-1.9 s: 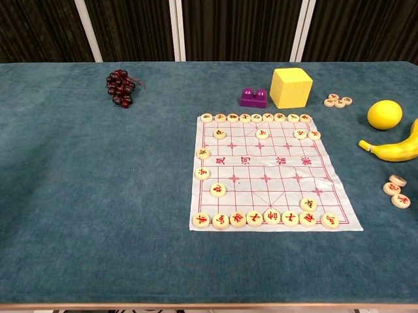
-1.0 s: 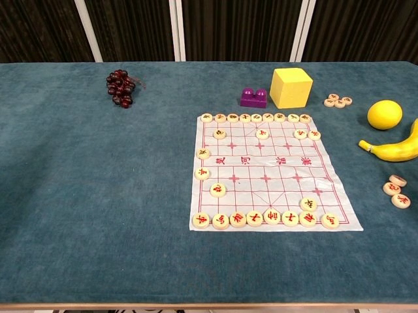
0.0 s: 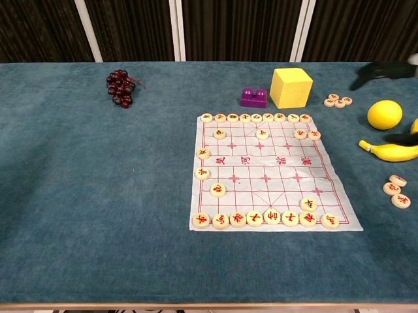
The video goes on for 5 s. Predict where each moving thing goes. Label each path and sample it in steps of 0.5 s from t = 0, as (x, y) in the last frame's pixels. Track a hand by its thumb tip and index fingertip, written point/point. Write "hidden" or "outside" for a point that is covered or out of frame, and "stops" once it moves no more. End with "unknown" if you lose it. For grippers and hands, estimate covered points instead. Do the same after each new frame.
round wooden xiangqi piece with red character: (218, 190) (218, 190) (218, 190) (218, 190) (218, 190) (218, 190) (218, 191) (219, 192) (219, 189) (226, 177) (248, 164)
five-fingered robot hand: (385, 138)/(351, 89) (265, 166)/(239, 132) (233, 190)/(215, 162) (231, 192)/(220, 173) (229, 193)/(220, 177) (228, 195)/(220, 180) (226, 197)/(218, 182) (223, 200)/(216, 184) (223, 197)/(217, 181) (230, 184)/(224, 169) (252, 171)/(246, 157)

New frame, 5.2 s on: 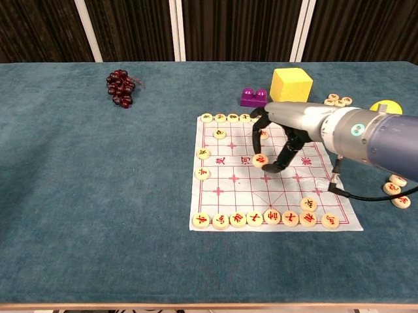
round wooden xiangqi piece with red character: (260, 160) (279, 170) (288, 173) (298, 177) (304, 179) (309, 182) (310, 185) (308, 187) stops
five-fingered robot hand: (264, 168)/(258, 153) (283, 177)/(276, 162) (293, 180)/(284, 165) (302, 184)/(294, 169) (309, 186)/(300, 172) (314, 189)/(304, 175) (315, 191)/(305, 177) (314, 193)/(304, 179) (314, 192)/(302, 178) (323, 169)/(308, 148) (376, 94)/(349, 40)

